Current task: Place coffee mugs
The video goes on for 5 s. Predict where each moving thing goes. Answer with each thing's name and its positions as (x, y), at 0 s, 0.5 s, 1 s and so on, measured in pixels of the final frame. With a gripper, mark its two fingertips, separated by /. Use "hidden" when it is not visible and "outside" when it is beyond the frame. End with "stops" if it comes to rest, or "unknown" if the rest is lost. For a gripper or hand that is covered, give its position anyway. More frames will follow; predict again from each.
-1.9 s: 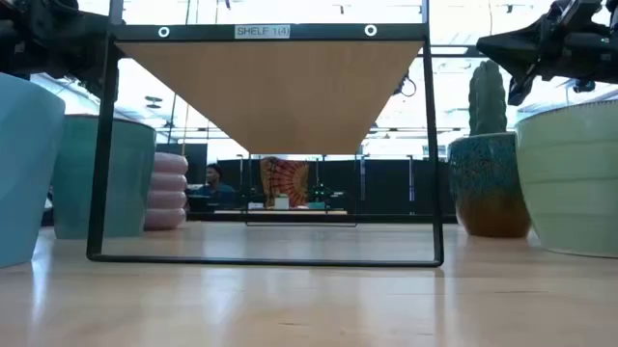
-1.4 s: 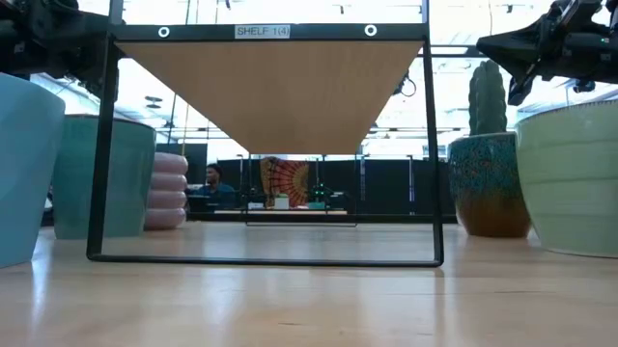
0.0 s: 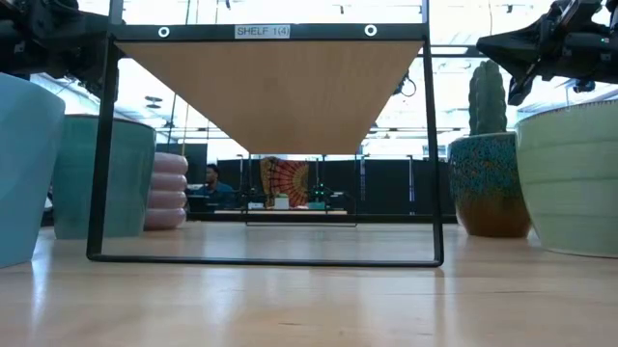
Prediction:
robot's left gripper: (139, 43)/(127, 31) (139, 43)/(127, 29) (139, 45)/(128, 30) (128, 56)/(119, 42) (134, 75)/(131, 65) (119, 76)/(115, 64) (91, 89)/(80, 82) (82, 77)/(69, 68) (113, 71)/(106, 66) (106, 86)/(102, 80) (104, 111)/(101, 107)
robot's right gripper: (476, 44)/(475, 48) (476, 44)/(475, 48) (478, 35)/(477, 39) (464, 43)/(463, 47) (427, 47)/(426, 50) (413, 43)/(412, 45) (408, 47)/(407, 49) (402, 52)/(400, 54) (402, 51)/(400, 55) (403, 55)/(401, 59) (405, 48)/(401, 52)

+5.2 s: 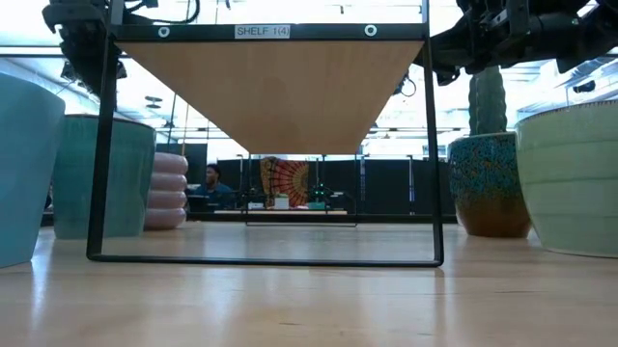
teal glazed mug: (100, 176) (100, 176) (100, 176) (100, 176) (100, 176) (98, 176) (95, 176) (91, 174) (85, 173) (109, 112) (133, 51)
robot's left gripper: (115, 110)/(112, 106) (120, 99)/(118, 94) (109, 86)/(102, 77) (85, 102)/(72, 94) (106, 97)/(89, 89) (109, 115)/(80, 111) (77, 145)/(51, 143) (78, 154)/(67, 153) (69, 150)/(66, 150) (78, 104)/(76, 103) (128, 22)/(126, 20)

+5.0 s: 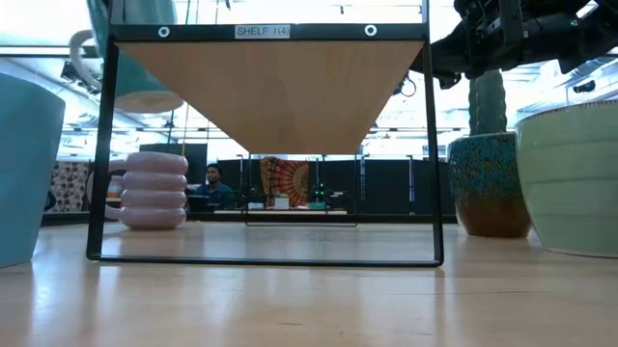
teal glazed mug: (133, 51) (182, 58) hidden hidden hidden hidden hidden hidden hidden hidden hidden
robot's left gripper: (128, 22)/(126, 20) (186, 39)/(185, 38) (243, 63)/(243, 62) (256, 84)/(255, 83) (266, 92)/(265, 91) (280, 90)/(277, 86) (281, 26)/(278, 18) outside outside (232, 6)/outside (211, 64)/(206, 55)
robot's right gripper: (404, 60)/(401, 64) (401, 66)/(399, 69) (402, 65)/(400, 68) (402, 63)/(399, 67) (401, 61)/(399, 65) (402, 60)/(399, 64) (402, 61)/(399, 65) (401, 68)/(399, 72) (399, 75)/(398, 79) (402, 76)/(402, 80) (416, 93)/(416, 98)

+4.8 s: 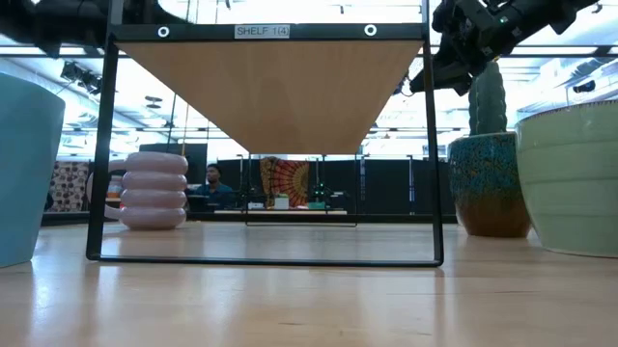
speckled blue and brown mug: (494, 184) (494, 184) (494, 184) (494, 184) (494, 184) (494, 184) (486, 184) (484, 184) (471, 178) (456, 146) (438, 103)
robot's left gripper: (215, 48)/(211, 39) (207, 68)/(202, 61) (205, 79)/(200, 71) (205, 81)/(200, 72) stops
robot's right gripper: (410, 87)/(410, 91) (426, 92)/(427, 98) (492, 115)/(490, 121) (571, 146)/(564, 152) (566, 173)/(558, 178) (563, 189)/(559, 190) (546, 189)/(543, 191) (544, 189)/(541, 191) (517, 175)/(515, 177) (495, 145)/(493, 146) (474, 101)/(473, 103)

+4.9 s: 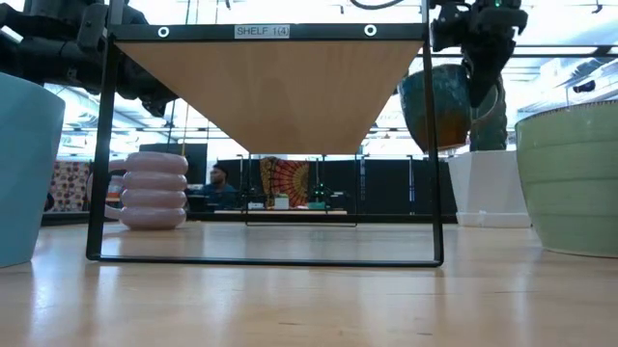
speckled blue and brown mug: (442, 107) (423, 85) (380, 85) hidden hidden hidden hidden hidden hidden hidden hidden
robot's right gripper: (475, 105)/(474, 107) (450, 83)/(449, 85) (397, 84)/(396, 86) (368, 97)/(368, 99) (362, 104)/(362, 106) (359, 103)/(359, 106) (365, 98)/(365, 105) (390, 72)/(390, 83) (421, 54)/(418, 65) (476, 53)/(470, 71) (604, 78)/(581, 101)

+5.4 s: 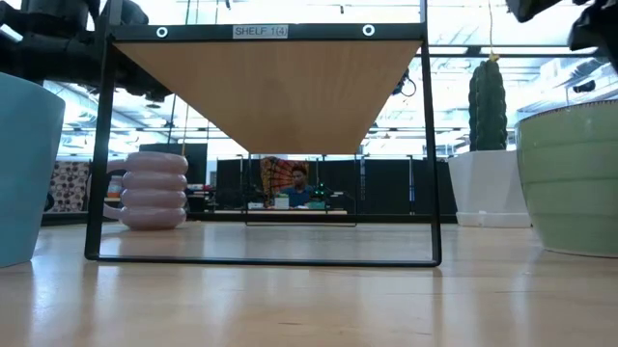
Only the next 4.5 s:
light green ribbed mug: (589, 178) (589, 178) (587, 178) (584, 178) (580, 177) (548, 174) (504, 137) (440, 80) (380, 42) hidden
robot's left gripper: (208, 78)/(205, 73) (208, 67)/(206, 64) (208, 65)/(206, 62) (208, 65)/(206, 62) (208, 64)/(206, 60) (208, 66)/(204, 60) (207, 79)/(203, 72) (205, 90)/(202, 81) (203, 96)/(200, 86) (203, 97)/(200, 87)
robot's right gripper: outside outside outside outside outside outside (566, 156)/(563, 158) (473, 82)/(471, 86) (403, 64)/(401, 68) (383, 80)/(382, 83)

